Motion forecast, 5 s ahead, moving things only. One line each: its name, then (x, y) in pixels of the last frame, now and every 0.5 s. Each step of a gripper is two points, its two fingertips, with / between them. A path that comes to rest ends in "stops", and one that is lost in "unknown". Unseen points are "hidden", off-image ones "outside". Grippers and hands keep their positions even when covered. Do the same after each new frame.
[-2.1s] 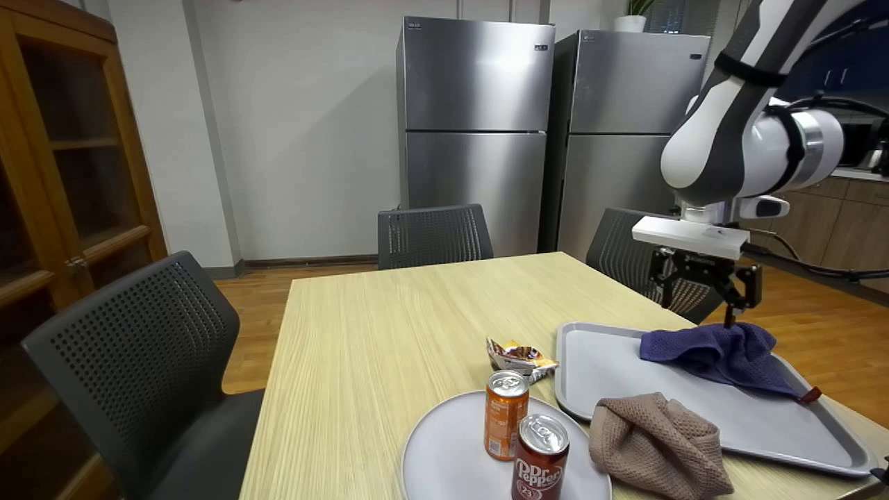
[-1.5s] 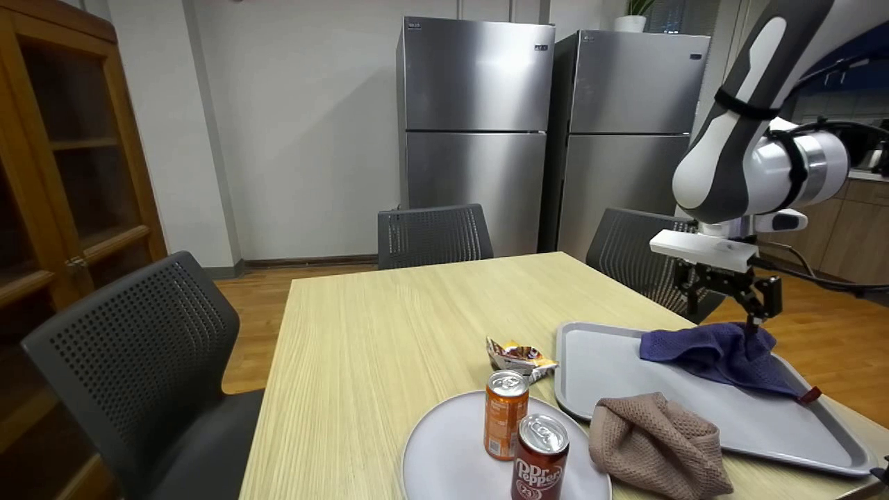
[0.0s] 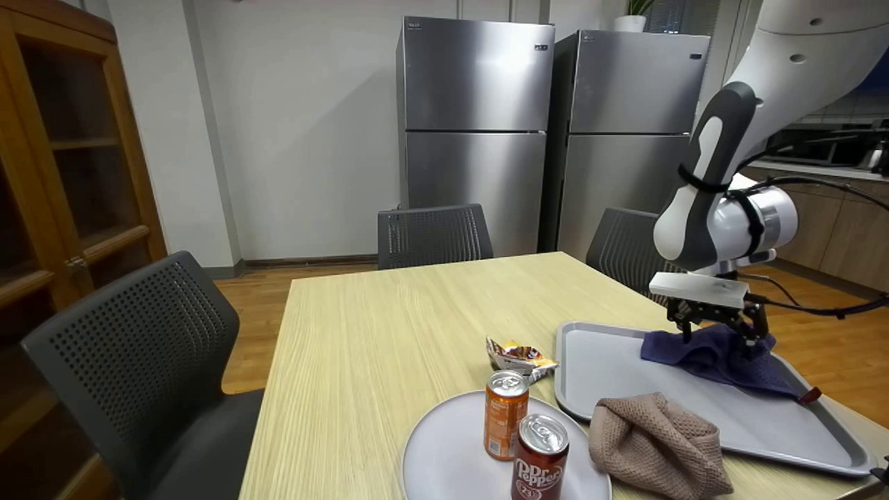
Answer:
dark purple cloth: (722, 358) (722, 358) (722, 358) (723, 358) (725, 358) (726, 358) (726, 357) (722, 347) (713, 332) (696, 316) (676, 301)
gripper: (745, 353)/(691, 342) (746, 354)/(692, 344) (746, 354)/(692, 344) (748, 354)/(693, 344) (740, 356)/(701, 349) (723, 356)/(716, 355) (722, 353)/(716, 352) (719, 334)/(713, 333) (710, 315)/(704, 314) (695, 294)/(690, 293) (672, 280)/(667, 279)

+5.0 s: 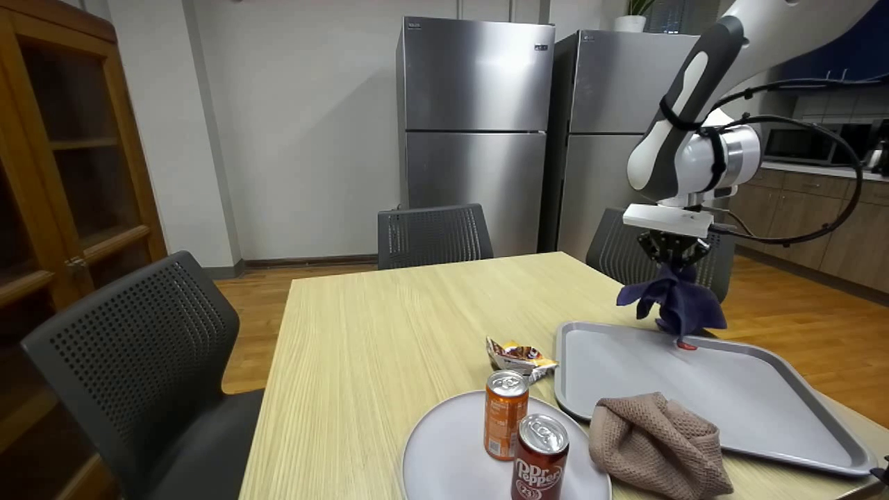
dark purple cloth: (676, 301) (657, 295) (650, 293) (647, 296) (640, 299) (624, 301) (621, 305) (616, 306) stops
gripper: (672, 280)/(667, 279) (652, 272)/(647, 271) (648, 269)/(643, 268) (642, 276)/(638, 275) (635, 282)/(631, 281) (615, 284)/(611, 283) (616, 293)/(611, 292) (631, 298)/(610, 293) (645, 291)/(606, 281) (658, 280)/(616, 271) (665, 279)/(620, 270)

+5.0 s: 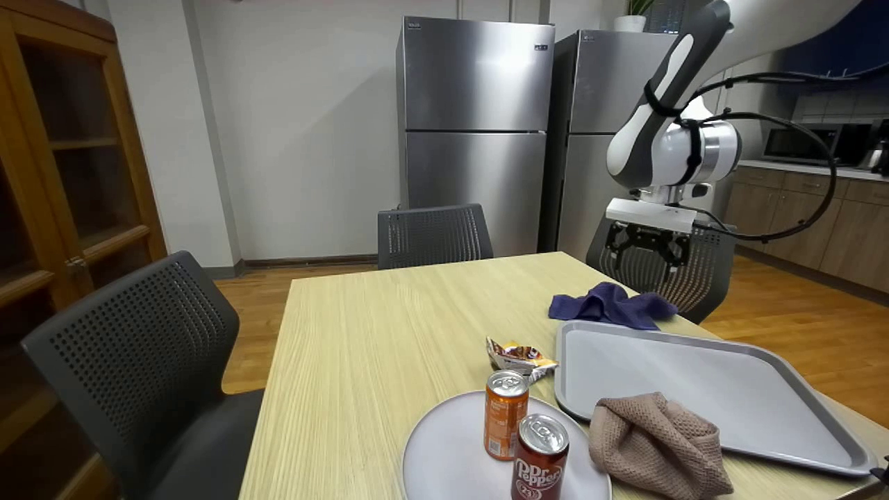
gripper: (665, 279)/(620, 270) (670, 284)/(621, 273) (672, 290)/(620, 280) (675, 292)/(622, 282) (675, 292)/(622, 282) (662, 294)/(610, 284) (632, 296)/(581, 287) (597, 305)/(544, 298) (562, 316)/(508, 311) (538, 325)/(482, 322) (526, 338)/(469, 340)

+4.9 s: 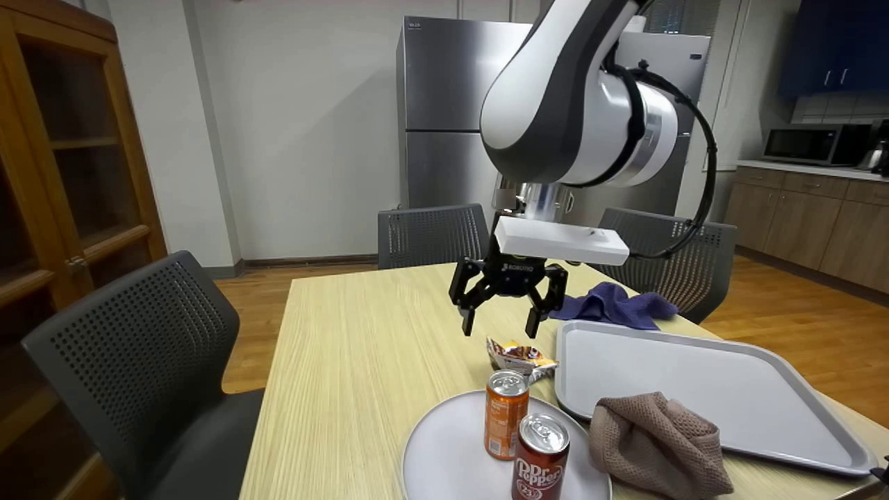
orange soda can: (506, 415) (506, 415) (506, 415) (506, 415) (506, 415) (506, 415) (506, 415) (504, 412) (502, 409) (514, 379) (529, 346)
gripper: (527, 333)/(469, 333) (533, 357)/(478, 367) (537, 370)/(483, 384) (536, 376)/(484, 392) (532, 382)/(480, 400) (531, 388)/(479, 405) (531, 388)/(480, 405) (522, 394)/(488, 405) (519, 391)/(484, 401) (519, 363)/(484, 370) (547, 333)/(512, 335)

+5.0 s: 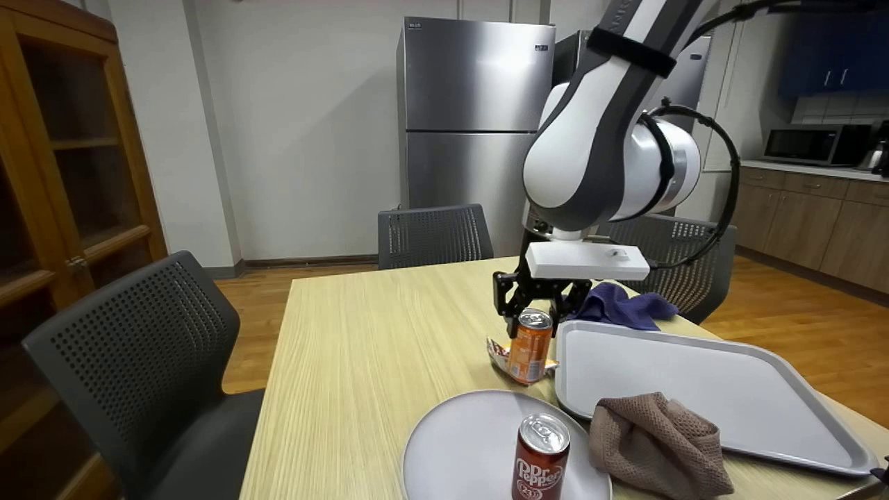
orange soda can: (529, 346) (567, 329) (596, 324) (617, 320) (625, 321) (627, 325) (627, 329) stops
gripper: (547, 333)/(512, 335) (585, 318)/(550, 318) (615, 314)/(579, 312) (637, 312)/(601, 308) (646, 314)/(612, 308) (646, 319)/(613, 313) (648, 321)/(615, 316) (650, 321)/(612, 316) (649, 288)/(600, 282) (631, 278)/(581, 272) (622, 282)/(570, 275)

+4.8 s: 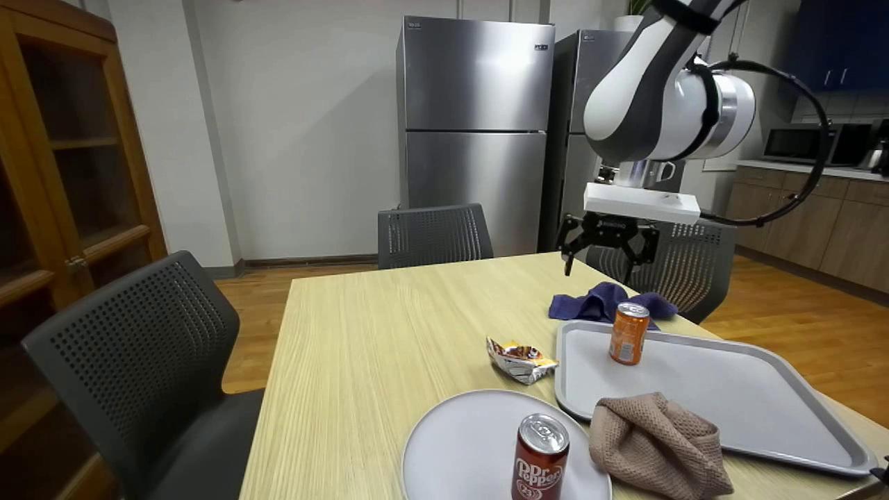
gripper: (621, 281)/(570, 275) (622, 282)/(570, 276) (620, 280)/(568, 274) (604, 266)/(552, 261) (586, 267)/(533, 266) (584, 286)/(529, 289) (590, 315)/(534, 324) (595, 339)/(538, 355) (587, 352)/(530, 371) (581, 372)/(525, 394) (576, 386)/(523, 412)

